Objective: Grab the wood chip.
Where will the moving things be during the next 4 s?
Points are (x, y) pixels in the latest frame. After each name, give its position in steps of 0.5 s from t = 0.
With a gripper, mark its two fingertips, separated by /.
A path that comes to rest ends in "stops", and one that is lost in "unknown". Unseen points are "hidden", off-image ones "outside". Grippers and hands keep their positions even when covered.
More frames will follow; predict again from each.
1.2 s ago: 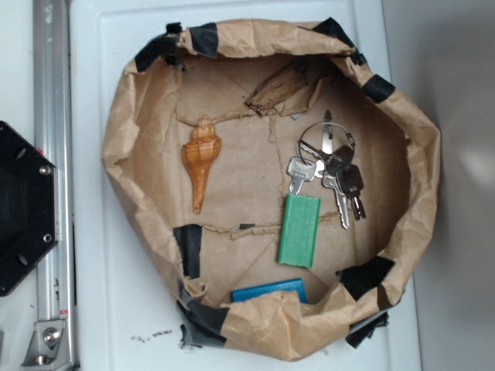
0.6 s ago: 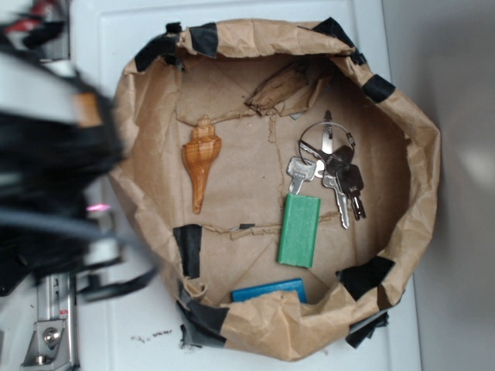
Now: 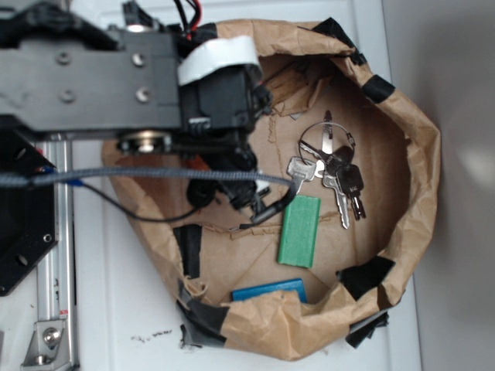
bunch of keys on a ring: (330, 169) (330, 169) (330, 169) (330, 169) (333, 169) (339, 170) stops
black robot gripper: (249, 185)/(226, 104) (287, 161)/(263, 84) (308, 145)/(280, 69) (303, 134)/(277, 61) (295, 136)/(270, 65) (308, 133)/(282, 69) (303, 138)/(282, 84) (293, 144)/(280, 102) (282, 151)/(277, 120)

